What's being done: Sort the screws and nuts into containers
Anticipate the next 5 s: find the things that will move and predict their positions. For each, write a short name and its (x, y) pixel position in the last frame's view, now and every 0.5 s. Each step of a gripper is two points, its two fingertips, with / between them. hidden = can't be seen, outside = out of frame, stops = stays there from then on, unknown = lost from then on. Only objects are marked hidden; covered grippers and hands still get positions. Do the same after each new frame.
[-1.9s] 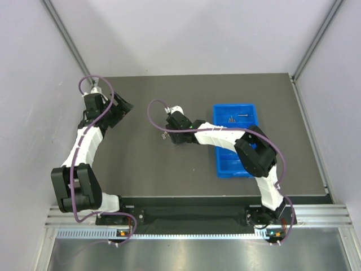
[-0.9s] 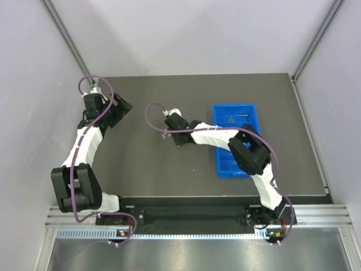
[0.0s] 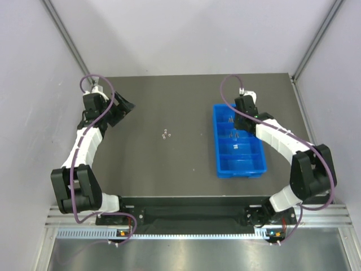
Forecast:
robot's left gripper: (123, 116)/(134, 106) (125, 115)/(137, 107) (137, 115)/(152, 112) (121, 115)/(138, 110) (112, 113)/(130, 107) stops
robot's right gripper: (239, 125)/(240, 125) (231, 127)/(244, 127) (184, 115)/(202, 111) (166, 136)/(178, 130) (167, 136)/(177, 131) (168, 135)/(175, 132) (170, 134)/(172, 133) (181, 131)/(183, 131) (238, 136)/(240, 136) (242, 154)/(244, 154) (239, 158)/(243, 158)

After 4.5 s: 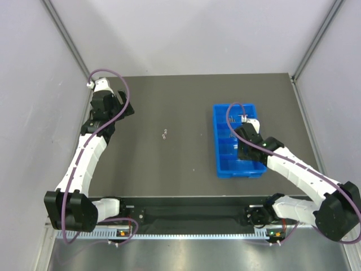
robot's right gripper: (242, 154)/(244, 154) (239, 158)/(244, 158) (203, 135)/(216, 133) (163, 126)/(172, 123) (160, 131)/(169, 128) (161, 132)/(169, 129) (163, 131)/(167, 129) (164, 130)/(166, 130) (193, 118)/(195, 117) (245, 146)/(247, 146) (240, 156)/(248, 157)

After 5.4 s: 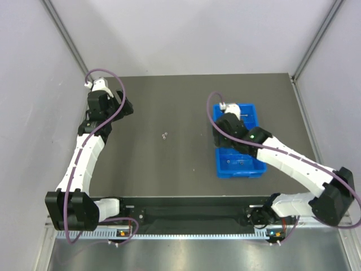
robot's right gripper: (217, 140)/(232, 138) (168, 137)/(179, 132) (162, 135)/(171, 131) (165, 133)/(171, 131) (163, 132)/(169, 130) (165, 132)/(169, 131) (164, 133)/(169, 131) (165, 133)/(170, 132) (167, 133)/(168, 132) (180, 132)/(182, 131) (226, 139)/(227, 138)

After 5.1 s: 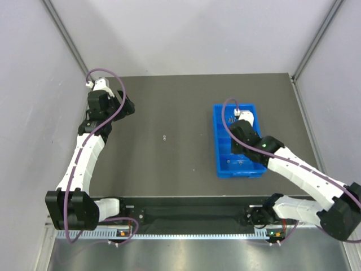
robot's right gripper: (234, 145)/(236, 145) (237, 159)/(242, 159) (203, 143)/(217, 140) (163, 143)/(174, 139) (157, 140)/(167, 136) (160, 141)/(169, 137) (161, 140)/(168, 137) (164, 139)/(167, 138) (165, 138)/(167, 138) (187, 141)/(189, 140) (232, 145)/(234, 145)

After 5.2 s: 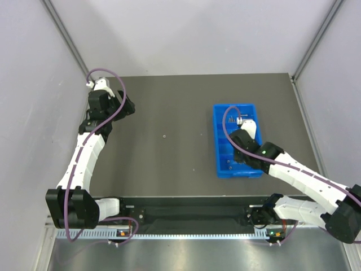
robot's right gripper: (238, 153)/(240, 153) (234, 157)/(244, 157) (182, 134)/(198, 131) (160, 136)/(174, 132) (159, 138)/(170, 134) (160, 138)/(167, 135) (161, 137)/(165, 135) (162, 136)/(164, 135) (182, 143)/(184, 142) (214, 140)/(216, 139) (239, 156)/(242, 156)

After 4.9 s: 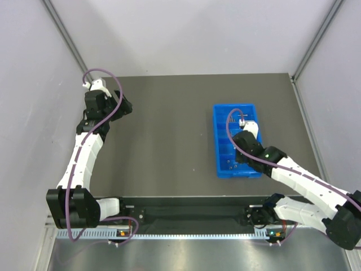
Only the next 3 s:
robot's left gripper: (115, 111)/(131, 104) (115, 112)/(130, 104) (115, 112)/(131, 105) (116, 112)/(132, 105) (117, 113)/(132, 106) (131, 111)/(149, 109) (128, 109)/(147, 107)
robot's right gripper: (239, 153)/(241, 153) (236, 159)/(246, 159) (226, 127)/(248, 128) (221, 93)/(242, 95) (251, 83)/(271, 89) (263, 106)/(286, 112) (264, 120)/(285, 127)

